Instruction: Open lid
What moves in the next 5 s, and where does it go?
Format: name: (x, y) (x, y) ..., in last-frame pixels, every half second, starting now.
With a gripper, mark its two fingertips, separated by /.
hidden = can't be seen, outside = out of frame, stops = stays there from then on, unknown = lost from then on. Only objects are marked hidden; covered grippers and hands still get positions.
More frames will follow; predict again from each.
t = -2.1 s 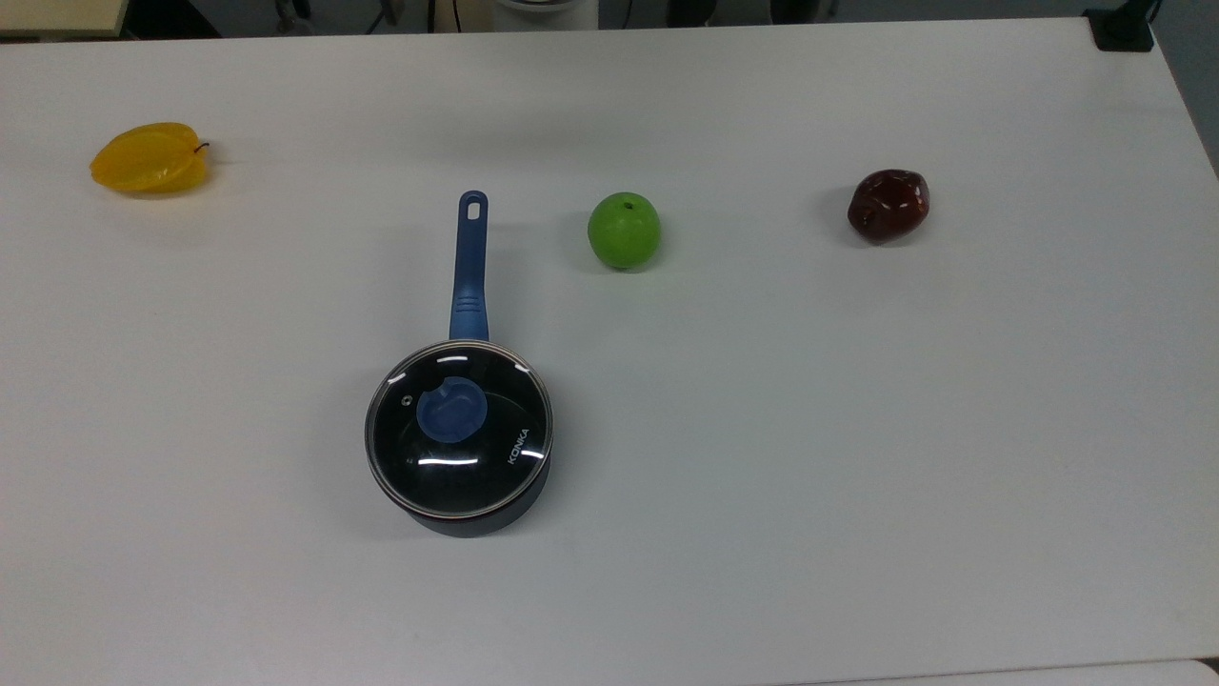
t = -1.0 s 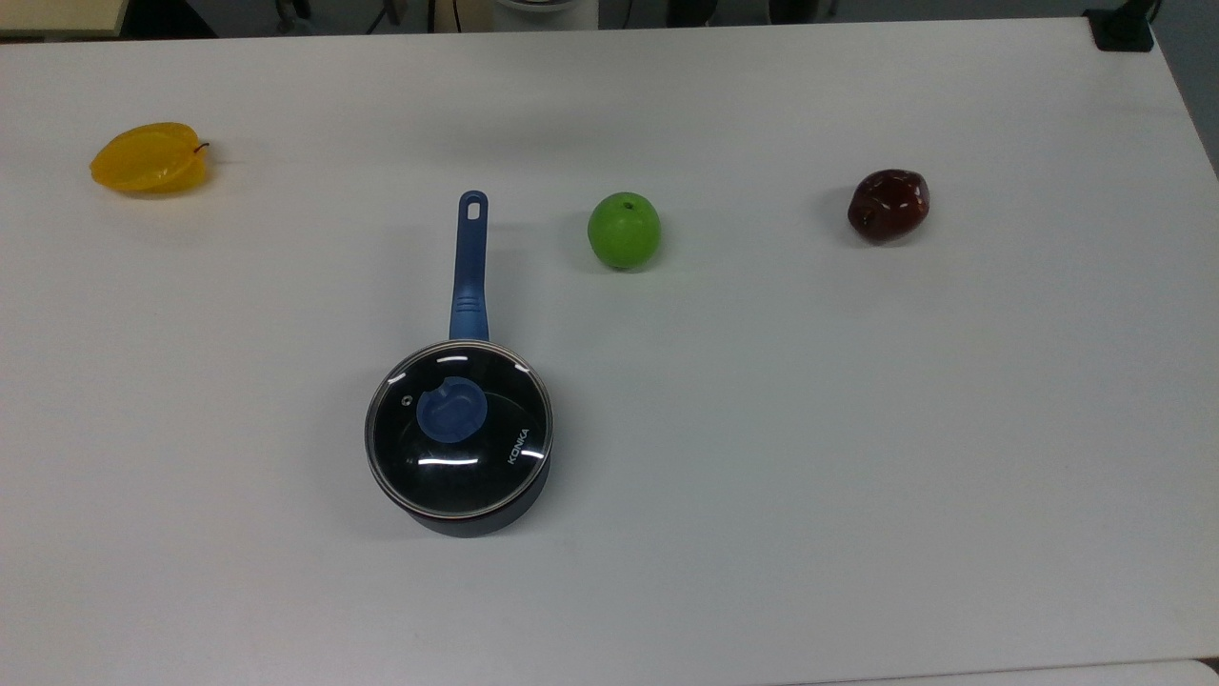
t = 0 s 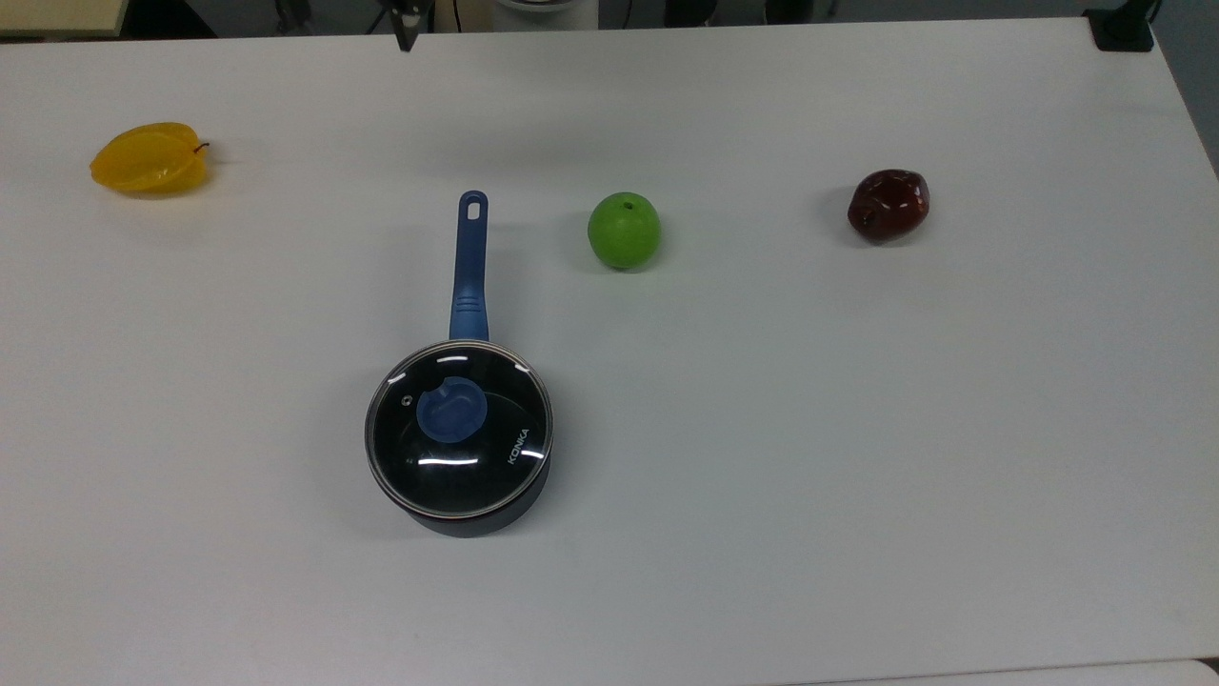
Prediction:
glass lid with blue knob: (459, 429) (459, 429) (459, 429) (459, 429) (459, 429) (459, 429) (459, 429) (460, 433) (460, 434) (442, 414) (382, 378)
gripper: (303, 26)/(401, 50) (348, 140)/(419, 189) (375, 255)/(421, 323) (402, 319)/(449, 387) (414, 360)/(462, 428) (422, 375)/(472, 442) (439, 383)/(492, 449) (443, 396)/(483, 446) (442, 399)/(475, 441) (430, 381)/(463, 425) (385, 336)/(416, 383)

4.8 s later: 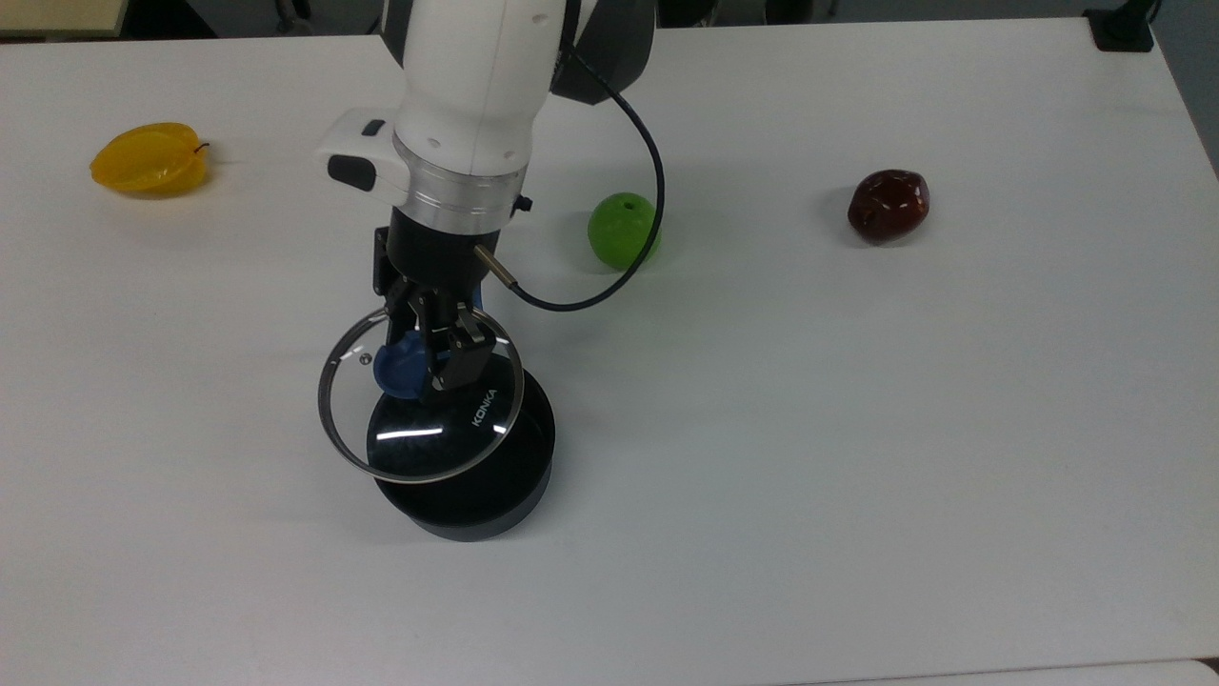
glass lid with blue knob: (421, 391) (312, 356) (212, 323) (199, 344) (199, 361) (200, 369) stops
gripper: (402, 351)/(434, 396) (300, 317)/(329, 365) (184, 285)/(204, 333) (181, 310)/(199, 355) (175, 332)/(191, 375) (181, 336)/(196, 379) (181, 336)/(196, 379) (181, 333)/(199, 381) (153, 281)/(178, 352) (252, 162)/(307, 228) (350, 51)/(437, 89)

